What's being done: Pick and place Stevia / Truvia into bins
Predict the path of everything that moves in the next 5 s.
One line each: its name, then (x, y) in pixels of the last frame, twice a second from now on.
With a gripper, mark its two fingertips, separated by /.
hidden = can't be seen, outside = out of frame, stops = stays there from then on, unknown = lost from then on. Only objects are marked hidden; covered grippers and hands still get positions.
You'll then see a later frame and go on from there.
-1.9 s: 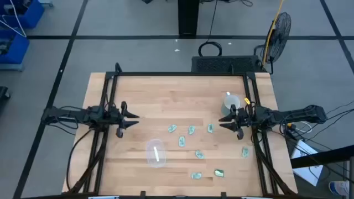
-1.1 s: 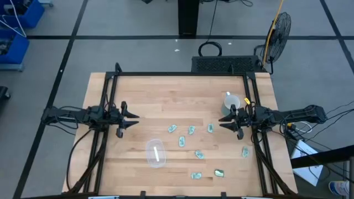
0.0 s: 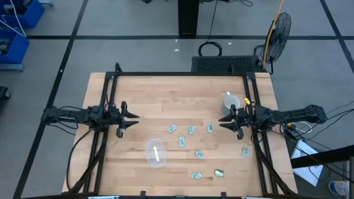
green sweetener packet: (210, 128) (210, 128) (210, 128) (210, 128) (210, 128) (210, 128) (210, 128) (210, 128) hidden (172, 148) (164, 152)
robot's left gripper: (139, 118)/(139, 122) (139, 118)/(139, 122) (139, 115)/(139, 119) (136, 107)/(136, 112) (133, 95)/(134, 98) (143, 93)/(145, 96) (162, 102)/(164, 106) (166, 108)/(168, 112) (166, 111)/(168, 114) (161, 100)/(163, 103) (150, 98)/(152, 101)
robot's right gripper: (220, 125)/(219, 122) (220, 125)/(219, 122) (220, 126)/(219, 121) (220, 125)/(219, 121) (218, 128)/(218, 125) (217, 127)/(218, 123) (212, 127)/(214, 123) (209, 126)/(211, 123) (207, 126)/(207, 126) (180, 139)/(180, 139) (156, 155)/(156, 155)

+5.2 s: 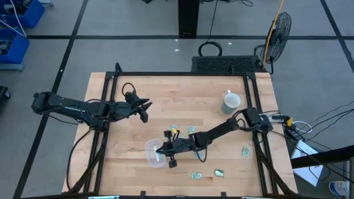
green sweetener packet: (245, 152) (245, 152) (245, 152) hidden hidden hidden hidden hidden hidden (215, 151) (186, 148)
robot's right gripper: (156, 151)/(156, 151) (166, 155)/(165, 152) (221, 156)/(222, 153) (245, 154)/(246, 152) (245, 151)/(246, 149) (243, 150)/(244, 148) (246, 145)/(246, 143) (243, 147)/(244, 145) (239, 149)/(239, 149) (210, 147)/(210, 147) (182, 149)/(182, 149)

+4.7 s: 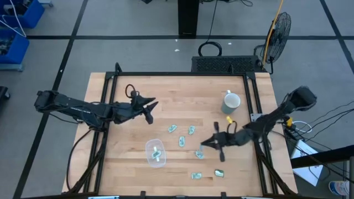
green sweetener packet: (201, 148) (176, 149) (155, 150) (155, 148) stops
green sweetener packet: (172, 128) (172, 128) (172, 128) (172, 128) (172, 128) (172, 128) (172, 128) (172, 128) (167, 139) (158, 155) (157, 154)
robot's right gripper: (200, 144)/(200, 144) (170, 151)/(170, 151) (159, 149)/(159, 149) (160, 148)/(160, 144) (171, 135)/(171, 131) (171, 134)/(171, 130) (170, 134)/(170, 130) (172, 133)/(172, 129) (170, 134)/(170, 134) (158, 158)/(158, 158) (157, 160)/(156, 158)

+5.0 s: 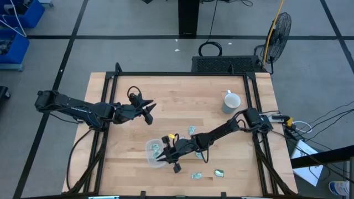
robot's left gripper: (153, 101)/(156, 104) (153, 101)/(156, 104) (153, 101)/(156, 104) (153, 100)/(155, 104) (153, 100)/(155, 104) (153, 101)/(156, 104) (162, 116)/(163, 121) (173, 122)/(173, 127) (172, 123)/(174, 131) (174, 124)/(174, 133) (174, 126)/(174, 129)
robot's right gripper: (157, 160)/(156, 158) (183, 148)/(183, 145) (190, 137)/(190, 134) (190, 136)/(190, 130) (190, 135)/(190, 130) (190, 134)/(190, 133) (189, 134)/(189, 134) (186, 131)/(186, 131) (177, 131)/(177, 131) (174, 129)/(174, 129) (173, 124)/(173, 124)

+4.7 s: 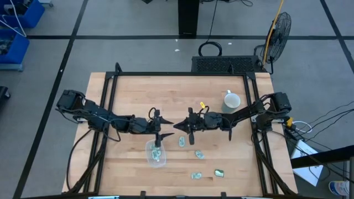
green sweetener packet: (181, 142) (181, 142) (181, 142) (181, 142) (182, 142) (182, 142) (182, 142) (183, 141) (183, 132) (178, 125) (176, 125)
robot's left gripper: (174, 124)/(174, 133) (174, 127)/(174, 127) (169, 126)/(169, 127) (150, 149)/(150, 149) (158, 145)/(158, 150) (167, 135)/(167, 142) (169, 127)/(169, 133) (169, 127)/(170, 133) (169, 127)/(170, 133) (170, 122)/(171, 127) (173, 121)/(174, 126)
robot's right gripper: (173, 126)/(173, 126) (173, 125)/(173, 124) (176, 135)/(176, 130) (177, 136)/(177, 131) (178, 136)/(178, 131) (185, 140)/(185, 134) (182, 138)/(183, 133) (183, 137)/(183, 136) (182, 133)/(182, 133) (180, 119)/(180, 119) (178, 120)/(178, 120)

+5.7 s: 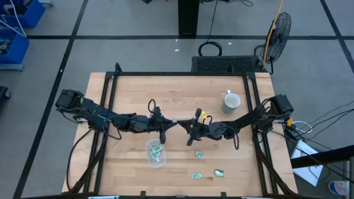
green sweetener packet: (175, 124) (168, 133) (154, 149) (156, 153) (157, 157) stops
green sweetener packet: (199, 155) (199, 155) (199, 155) (199, 154) (199, 154) (199, 154) hidden (180, 134) (179, 130) (176, 135) (171, 145)
robot's left gripper: (177, 122)/(177, 123) (169, 134)/(169, 134) (153, 150)/(153, 150) (158, 153)/(158, 156) (168, 141)/(168, 144) (170, 131)/(170, 134) (170, 131)/(171, 134) (178, 131)/(178, 134) (181, 128)/(181, 132) (181, 133)/(181, 133) (170, 149)/(170, 149)
robot's right gripper: (177, 121)/(178, 121) (179, 128)/(180, 123) (179, 131)/(180, 125) (180, 136)/(180, 130) (192, 154)/(191, 148) (198, 154)/(197, 149) (192, 149)/(192, 148) (178, 131)/(178, 129) (177, 130)/(178, 128) (178, 132)/(178, 128) (181, 144)/(180, 140)

